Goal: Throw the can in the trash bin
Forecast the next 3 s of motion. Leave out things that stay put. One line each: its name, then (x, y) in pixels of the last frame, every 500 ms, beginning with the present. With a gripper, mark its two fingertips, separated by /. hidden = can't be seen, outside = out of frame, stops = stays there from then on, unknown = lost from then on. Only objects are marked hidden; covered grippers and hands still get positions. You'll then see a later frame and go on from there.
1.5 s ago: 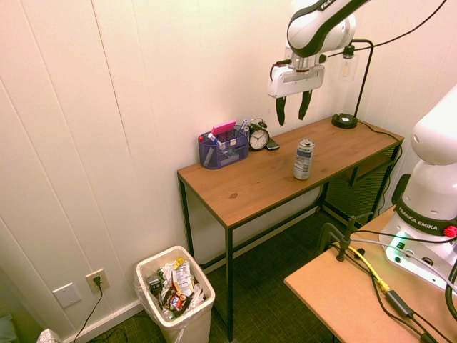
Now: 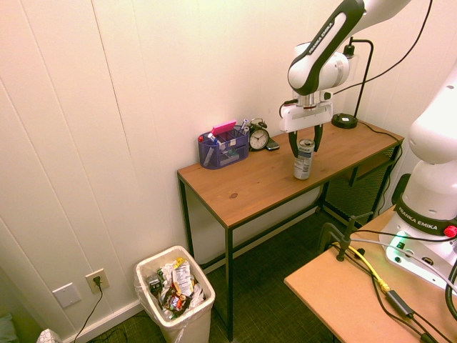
silver and blue can: (303, 159) (304, 159) (306, 159) (286, 150) (242, 131) (191, 167) (165, 187)
robot gripper: (296, 157)/(316, 152) (297, 159)/(314, 151) (300, 161)/(311, 151) (280, 152)/(289, 142) (235, 133)/(247, 122) (183, 171)/(194, 157) (158, 190)/(169, 176)

